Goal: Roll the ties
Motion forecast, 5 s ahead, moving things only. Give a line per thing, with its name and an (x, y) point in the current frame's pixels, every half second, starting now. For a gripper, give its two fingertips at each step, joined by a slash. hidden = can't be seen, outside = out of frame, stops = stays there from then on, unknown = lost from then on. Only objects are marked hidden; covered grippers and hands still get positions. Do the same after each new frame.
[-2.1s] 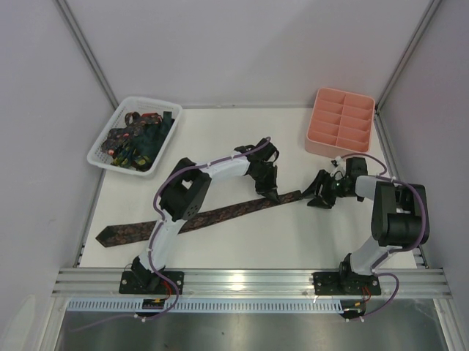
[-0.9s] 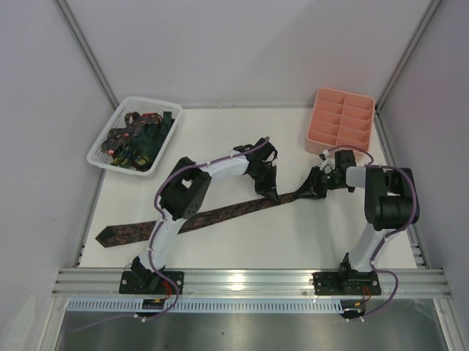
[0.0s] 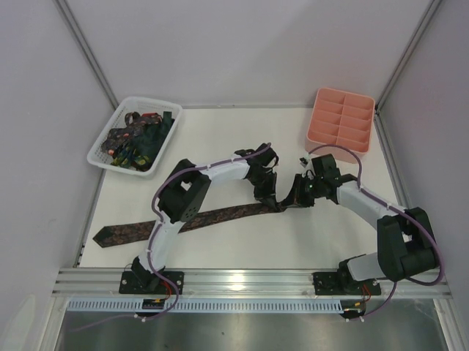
dark patterned tie: (183, 223) (178, 224) (176, 224) (170, 226) (167, 227) stops
robot's left gripper: (276, 209)/(276, 209) (267, 214)/(267, 214) (255, 212)/(255, 212) (243, 217)/(243, 217) (241, 219)/(241, 219) (241, 219)/(241, 219) (241, 219)/(241, 219) (240, 218)/(240, 218) (238, 218)/(238, 218) (238, 215)/(238, 215) (243, 216)/(243, 216)
robot's right gripper: (283, 205)/(283, 205) (286, 206)/(286, 206) (286, 208)/(286, 208) (276, 208)/(276, 208) (260, 207)/(260, 207) (253, 211)/(253, 211) (247, 215)/(252, 217) (246, 213)/(253, 217) (246, 212)/(249, 213) (247, 214)/(248, 215) (252, 205)/(255, 207)

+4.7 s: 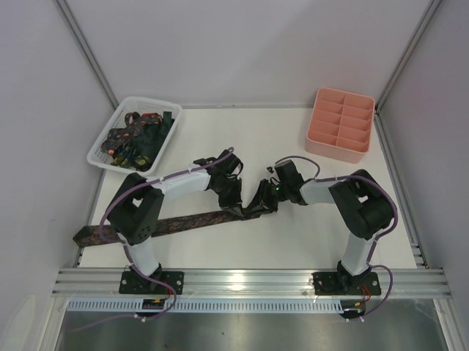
dark patterned tie: (163, 227) (163, 227) (163, 226) (163, 225) (168, 226) (174, 226) (177, 226) (178, 226) (177, 226) (175, 226) (173, 226)
robot's left gripper: (243, 215)/(243, 215) (241, 215)/(241, 215) (240, 213)/(240, 213) (240, 212)/(240, 212) (240, 211)/(240, 211) (252, 218)/(252, 218) (259, 218)/(259, 218) (258, 225)/(258, 225) (256, 223)/(256, 223) (251, 221)/(251, 221) (240, 217)/(240, 217)
robot's right gripper: (246, 210)/(249, 212) (259, 200)/(266, 205) (254, 206)/(262, 209) (247, 205)/(254, 207) (251, 213)/(252, 213) (263, 223)/(264, 223) (271, 226)/(272, 226) (269, 226)/(270, 227) (259, 219)/(259, 220) (253, 220)/(254, 220) (250, 221)/(250, 221)

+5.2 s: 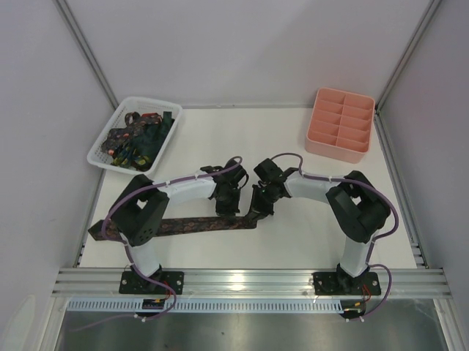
robot's left gripper: (234, 220)/(234, 220) (235, 221)/(235, 221) (235, 222)/(235, 222) (235, 221)/(235, 221) (232, 221)/(232, 221) (229, 216)/(229, 216) (233, 211)/(233, 211) (242, 212)/(242, 212) (238, 221)/(238, 221) stops
robot's right gripper: (247, 221)/(248, 221) (244, 222)/(249, 223) (239, 222)/(247, 223) (240, 221)/(246, 224) (243, 223)/(243, 223) (239, 221)/(243, 223) (240, 219)/(241, 219) (241, 222)/(241, 222) (243, 222)/(243, 222) (250, 215)/(260, 219) (245, 223)/(251, 225)

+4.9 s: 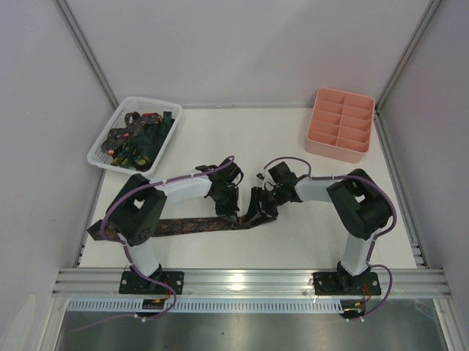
dark patterned tie: (170, 227) (174, 226) (184, 225) (185, 225) (185, 225) (186, 225) (184, 225) stops
robot's left gripper: (237, 223)/(237, 223) (242, 222)/(242, 222) (249, 226)/(249, 226) (249, 227)/(249, 227) (245, 224)/(245, 224) (251, 228)/(251, 228) (249, 228)/(249, 228) (244, 227)/(244, 227) (240, 222)/(240, 222) (234, 223)/(234, 223) (230, 226)/(230, 226)
robot's right gripper: (245, 222)/(253, 225) (252, 223)/(252, 223) (259, 224)/(259, 224) (259, 228)/(259, 228) (265, 229)/(265, 229) (263, 228)/(263, 228) (252, 226)/(252, 226) (247, 225)/(247, 225) (248, 224)/(248, 224) (249, 224)/(249, 224) (243, 224)/(243, 224)

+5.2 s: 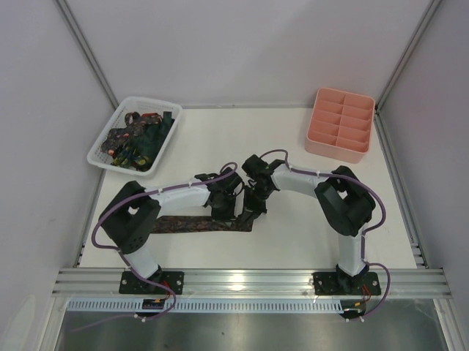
robot's right gripper: (242, 224)/(242, 224) (239, 224)/(239, 224) (230, 223)/(239, 226) (229, 223)/(238, 226) (232, 224)/(236, 225) (233, 224)/(233, 224) (234, 225)/(234, 225) (240, 223)/(240, 223) (242, 219)/(245, 219) (243, 216)/(255, 219) (238, 221)/(246, 223)

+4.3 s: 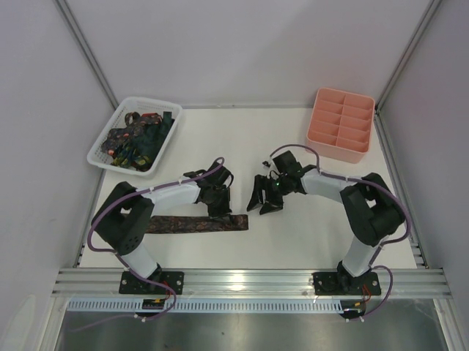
dark patterned tie: (180, 224) (180, 224) (181, 224) (193, 227) (197, 229) (198, 228) (199, 228) (201, 228) stops
robot's left gripper: (231, 222)/(231, 222) (230, 222)/(230, 222) (230, 222)/(230, 222) (247, 229)/(247, 229) (241, 229)/(241, 229) (232, 234)/(232, 234) (234, 233)/(234, 233) (248, 235)/(248, 235) (250, 236)/(250, 236) (251, 236)/(251, 236) (251, 225)/(251, 225)
robot's right gripper: (248, 210)/(259, 213) (237, 220)/(247, 222) (241, 222)/(241, 222) (254, 226)/(254, 226) (257, 230)/(258, 230) (258, 231)/(258, 231) (261, 235)/(262, 235) (263, 235)/(263, 235) (263, 233)/(263, 233) (266, 237)/(267, 237) (268, 239)/(268, 239)

